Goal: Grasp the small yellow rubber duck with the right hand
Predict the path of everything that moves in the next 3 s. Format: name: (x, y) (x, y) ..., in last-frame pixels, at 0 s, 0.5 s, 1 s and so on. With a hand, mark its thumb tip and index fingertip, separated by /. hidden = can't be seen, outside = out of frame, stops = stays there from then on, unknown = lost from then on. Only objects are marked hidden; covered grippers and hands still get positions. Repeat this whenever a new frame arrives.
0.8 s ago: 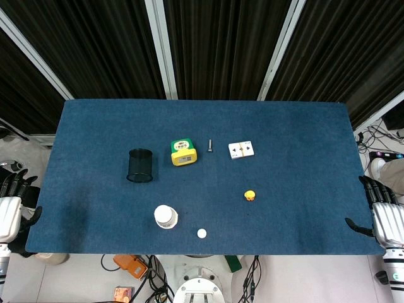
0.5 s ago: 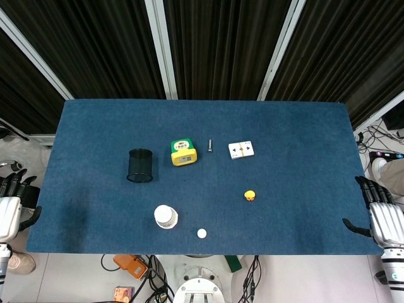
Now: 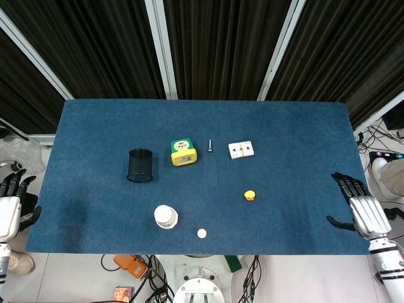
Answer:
right robot hand: (328, 217)/(332, 175) (303, 211)/(301, 180) (282, 205)/(276, 182) (264, 202)/(257, 181) (253, 201)/(247, 184) (249, 201)/(246, 189) (249, 200)/(247, 190)

